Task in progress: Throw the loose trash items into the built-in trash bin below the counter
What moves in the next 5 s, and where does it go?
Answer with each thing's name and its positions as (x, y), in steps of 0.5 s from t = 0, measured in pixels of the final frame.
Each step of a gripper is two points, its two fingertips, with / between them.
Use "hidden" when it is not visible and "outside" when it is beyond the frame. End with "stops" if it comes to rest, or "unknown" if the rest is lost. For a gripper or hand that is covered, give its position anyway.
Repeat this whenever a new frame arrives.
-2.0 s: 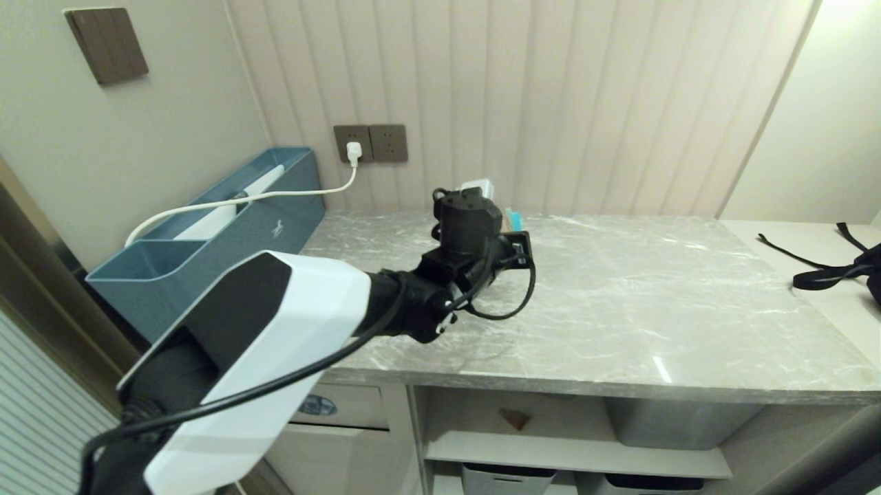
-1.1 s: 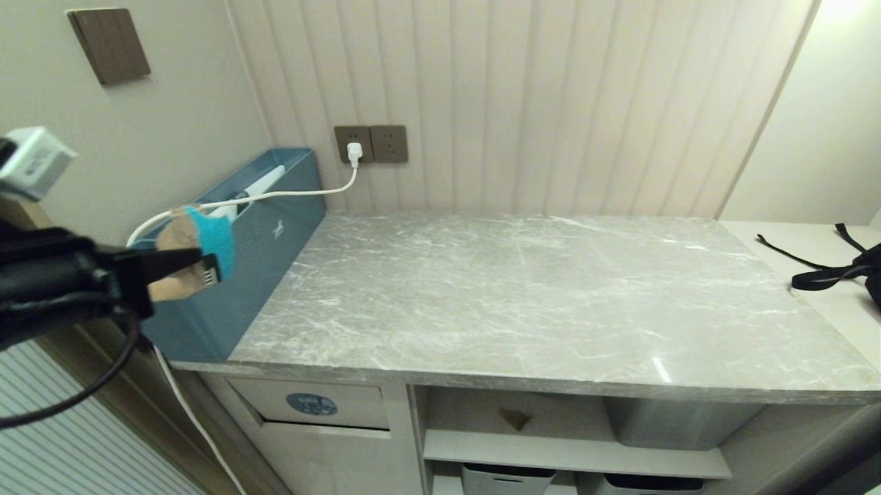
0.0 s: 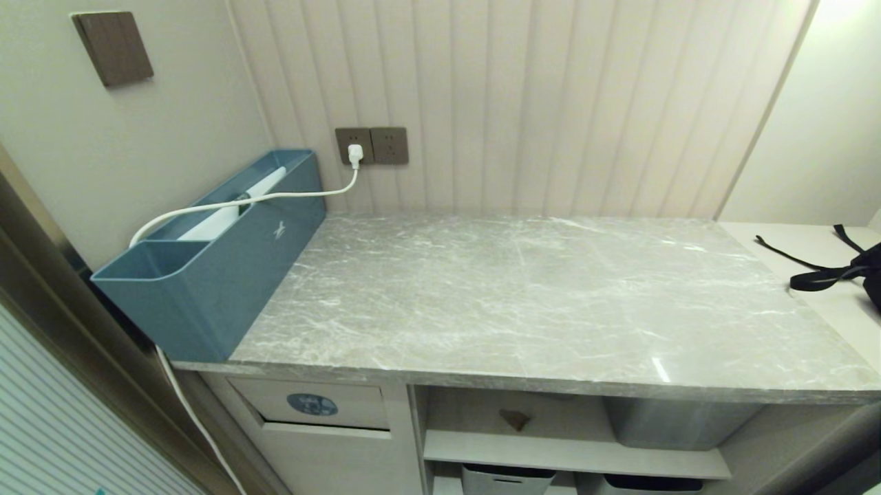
small brown and teal paper scrap: (515, 418) (515, 418) (515, 418) (516, 416) (517, 412) (520, 397) (524, 379) (529, 360) (533, 341) (535, 333) (535, 333)
trash bin flap with blue label: (311, 404) (311, 404) (311, 404) (310, 401) (307, 395) (297, 374) (284, 347) (269, 318) (255, 289) (249, 276) (249, 276)
robot's left gripper: outside outside outside outside outside outside outside outside outside outside (24, 472)/(27, 472)

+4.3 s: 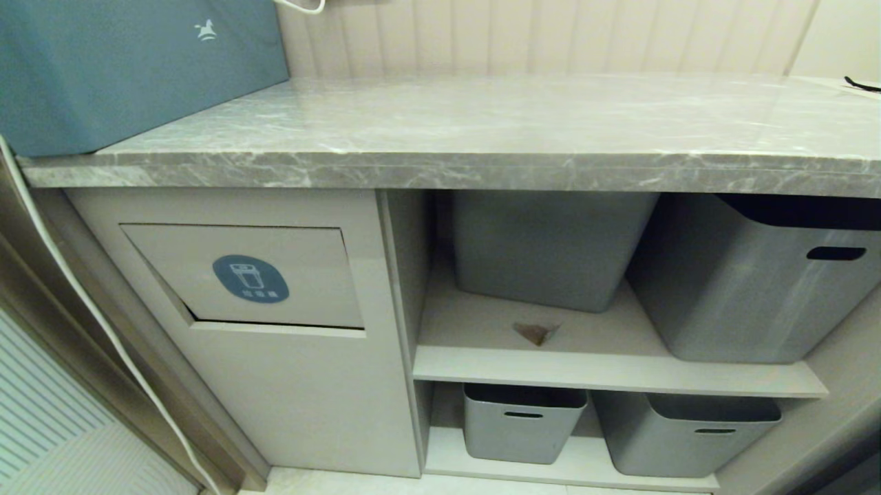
large brown and teal paper scrap: hidden hidden hidden (202, 306) (225, 291) (247, 277) hidden hidden hidden hidden hidden
trash bin flap with blue label: (249, 276) (249, 276) (249, 276) (249, 275) (252, 261) (255, 247) (259, 252) (257, 251) (256, 263) (250, 273) (246, 277)
robot's left gripper: outside outside (112, 379)/(114, 379) (216, 309)/(217, 309) (254, 293)/(256, 293) (272, 274)/(274, 274) (275, 271)/(290, 269) (271, 269)/(309, 265) (253, 286)/(302, 280) (207, 313)/(252, 308) (157, 326)/(159, 326)

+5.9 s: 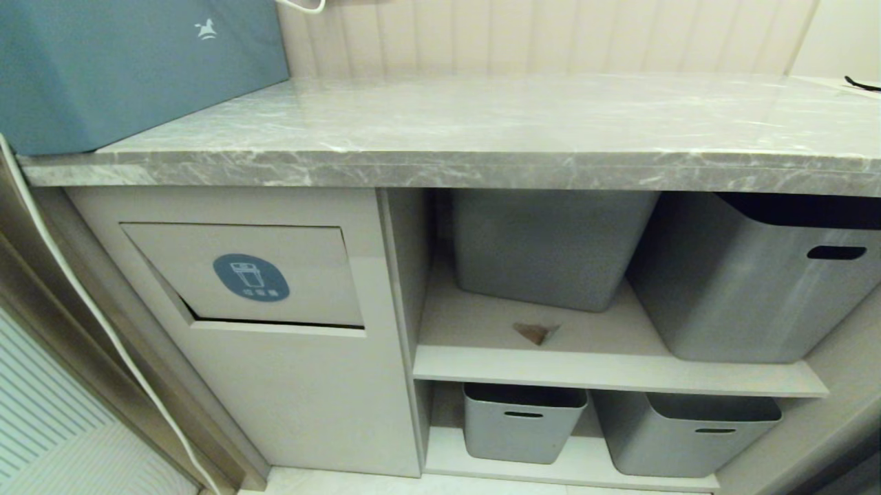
small brown and teal paper scrap: (535, 333) (535, 333) (535, 333) (501, 330) (414, 333) (354, 342) (339, 345) stops
trash bin flap with blue label: (249, 276) (249, 276) (249, 276) (196, 293) (54, 363) (18, 415) (21, 429) stops
robot's left gripper: outside outside outside outside outside outside outside outside (226, 491)/(226, 494) (363, 489)/(363, 492) outside

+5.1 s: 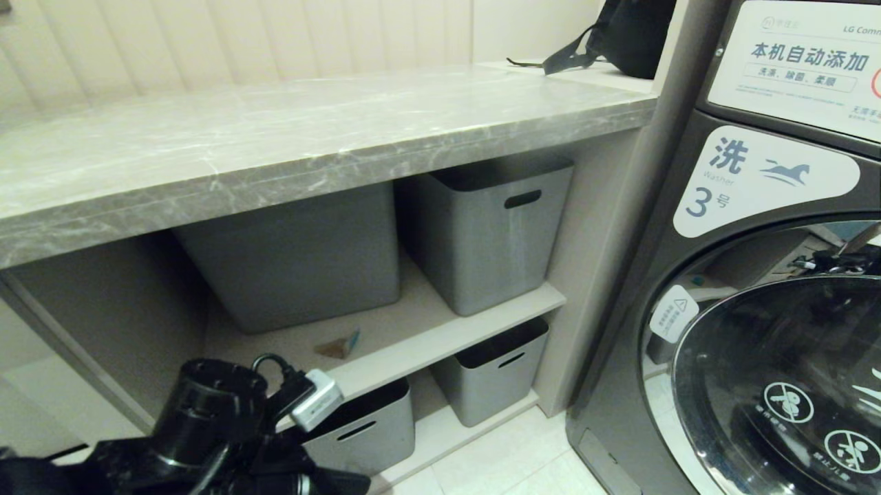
small brown and teal paper scrap: (339, 345) hidden hidden hidden hidden hidden hidden hidden hidden hidden (301, 428)
robot's left gripper: (374, 478)/(377, 481) (388, 398)/(427, 407) (382, 359)/(434, 363) (375, 336)/(429, 339) (355, 321)/(409, 325) (347, 329)/(400, 333) (357, 333)/(398, 336) (372, 339)/(373, 339) (365, 339)/(367, 339) (348, 370)/(350, 371) (321, 419)/(323, 420)

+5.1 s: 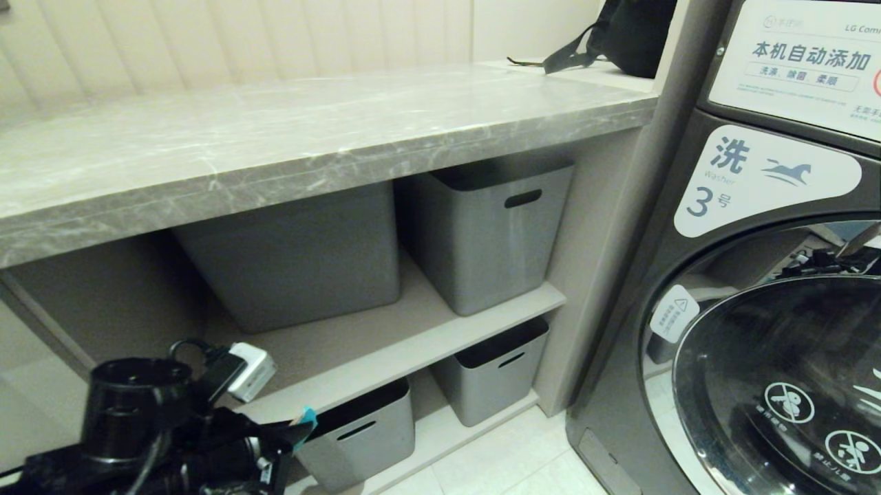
small brown and teal paper scrap: (301, 428) (180, 451) hidden hidden hidden hidden hidden hidden (149, 322) (192, 322) (219, 283)
trash bin flap with blue label: (21, 429) (21, 429) (21, 429) (21, 429) (88, 378) (160, 323) (230, 283) (245, 279) (245, 279) (245, 278) (250, 267)
robot's left gripper: (314, 422)/(316, 422) (192, 434)/(193, 435) outside outside outside outside (28, 484)/(31, 484) (3, 332)/(6, 333) (161, 309)/(163, 309) (208, 315)/(209, 315) (233, 274)/(235, 273)

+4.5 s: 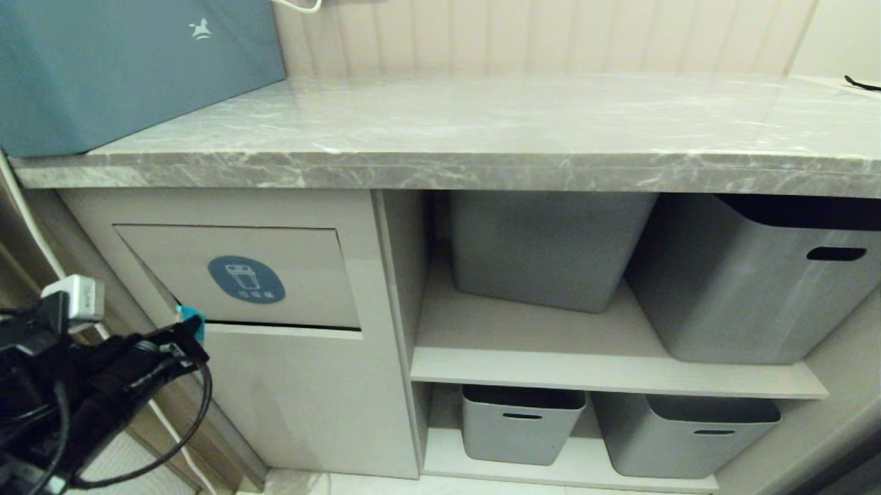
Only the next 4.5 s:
small brown and teal paper scrap: (190, 325) (217, 286) hidden hidden hidden hidden hidden hidden hidden hidden
robot's left gripper: (205, 318)/(207, 317) (232, 274)/(233, 273) (247, 270)/(253, 268) (245, 273)/(278, 259) (220, 302)/(268, 282) (157, 326)/(197, 310) (94, 403)/(96, 403) outside outside outside

